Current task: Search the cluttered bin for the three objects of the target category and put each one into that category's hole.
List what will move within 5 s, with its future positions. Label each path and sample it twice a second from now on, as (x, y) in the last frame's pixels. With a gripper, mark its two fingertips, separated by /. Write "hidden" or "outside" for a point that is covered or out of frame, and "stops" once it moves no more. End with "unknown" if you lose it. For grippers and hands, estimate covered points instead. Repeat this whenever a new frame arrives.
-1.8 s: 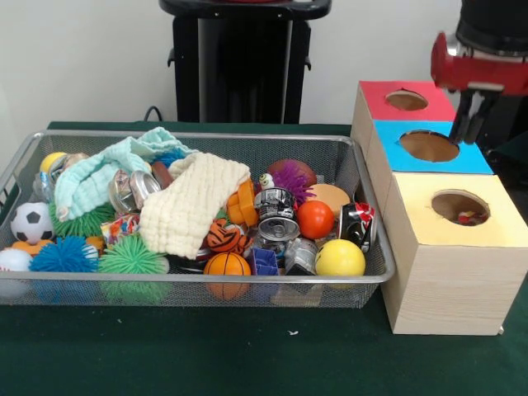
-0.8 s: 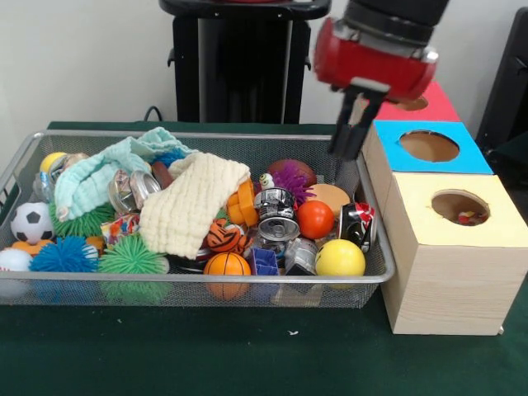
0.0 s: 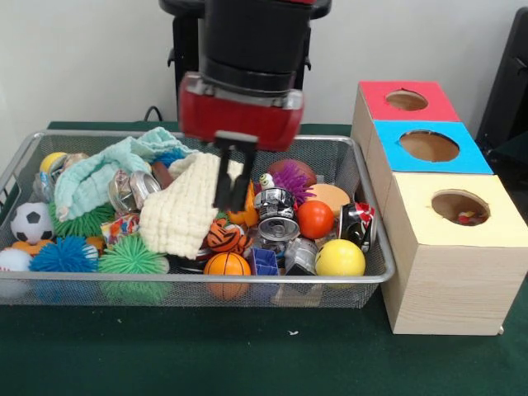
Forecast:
gripper: (219, 211)/(219, 211) (145, 223)/(145, 223) (165, 232)/(122, 231) (179, 233)/(138, 233) (179, 224)/(140, 224) (171, 203)/(132, 202) (165, 186)/(124, 184) (142, 189)/(101, 186) (93, 200)/(53, 196) (94, 213)/(56, 211) (117, 216)/(80, 215)

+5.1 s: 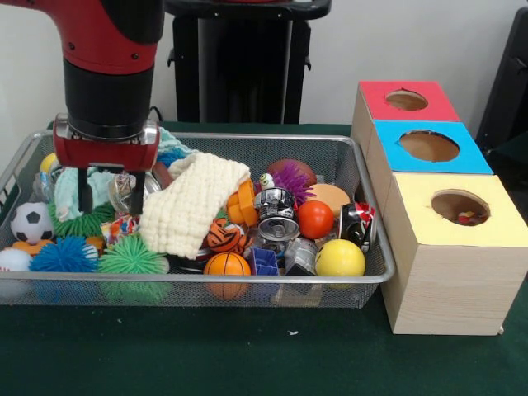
gripper: (121, 216)/(84, 215) (138, 219)/(102, 220) (140, 233)/(105, 234) (140, 240)/(107, 241) (133, 229)/(99, 230) (119, 197)/(84, 198) (120, 198)/(85, 199) (134, 202)/(100, 204) (139, 203)/(106, 205) (138, 203)/(106, 205) (120, 228)/(85, 230)

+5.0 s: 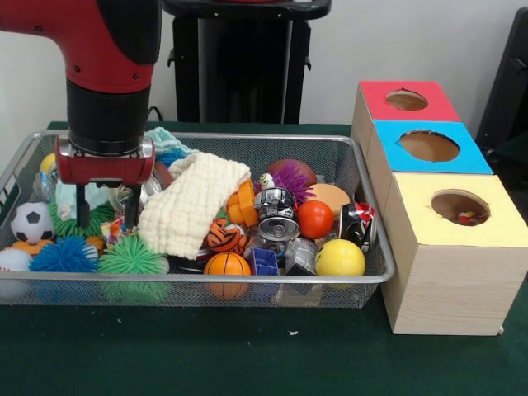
gripper: (120, 228)/(85, 230) (126, 237)/(91, 239) (136, 234)/(102, 236) (138, 231)/(104, 234) (134, 232)/(101, 235) (115, 234)/(80, 236) (125, 244)/(92, 246) (136, 245)/(104, 248) (128, 223)/(95, 226) (121, 199)/(89, 201) (123, 199)/(90, 201)

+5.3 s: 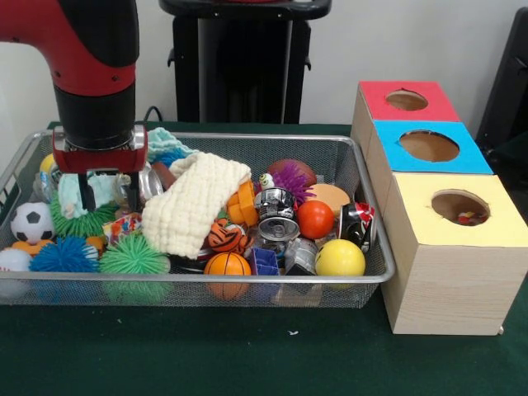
colorful crumpled wrapper: (124, 229) (124, 229) (128, 229) (131, 229) (131, 229) (129, 235) (132, 244) (135, 245) (133, 254) (134, 264) (135, 267)
light green spiky ball: (134, 267) (134, 267) (134, 267) (134, 267) (134, 267) (135, 268) (136, 270) (139, 263) (150, 199) (172, 160) (179, 290)
crushed silver can: (139, 187) (136, 193) (138, 195) (141, 197) (138, 197) hidden hidden hidden (134, 210) (127, 228) (123, 239)
cream knitted cloth: (194, 204) (194, 204) (200, 204) (204, 204) (201, 205) (201, 206) (202, 207) (204, 206) (206, 199) (204, 203) (202, 208)
gripper: (124, 209)/(91, 211) (130, 224)/(97, 227) (156, 230)/(124, 234) (164, 232)/(133, 237) (143, 239)/(111, 243) (138, 251)/(107, 255) (143, 270)/(123, 273) (136, 264)/(136, 264) (147, 195)/(147, 195) (175, 141)/(174, 141) (212, 168)/(185, 175)

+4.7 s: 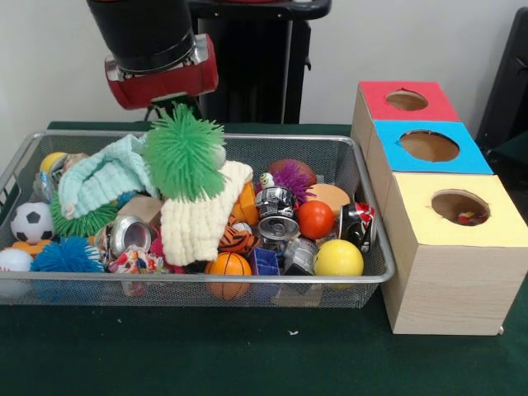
light green spiky ball: (184, 154) (176, 380) hidden hidden hidden hidden hidden hidden hidden hidden hidden
gripper: (193, 150)/(193, 151) (222, 171)/(187, 181) (245, 169)/(210, 180) (230, 184)/(194, 192) (197, 196)/(159, 203) (185, 201)/(146, 207) (177, 228)/(140, 234) (158, 239)/(122, 245) (131, 246)/(94, 251) (127, 263)/(90, 269) (151, 265)/(115, 272)

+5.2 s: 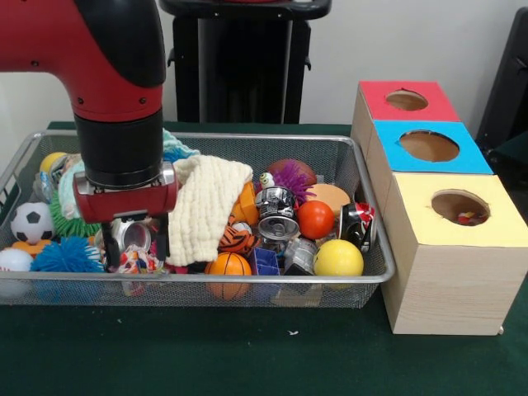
colorful crumpled wrapper: (136, 267) (136, 267) (136, 268) (142, 269) (146, 268) (146, 266) (160, 238) (214, 185) (317, 159) (392, 162) (437, 163)
gripper: (154, 263)/(118, 270) (157, 259)/(122, 266) (150, 258)/(116, 265) (152, 261)/(119, 267) (157, 271)/(141, 275) (147, 269)/(147, 269) (156, 234)/(156, 234) (202, 182)/(202, 182) (312, 150)/(312, 150) (383, 155)/(383, 155) (432, 154)/(432, 154)

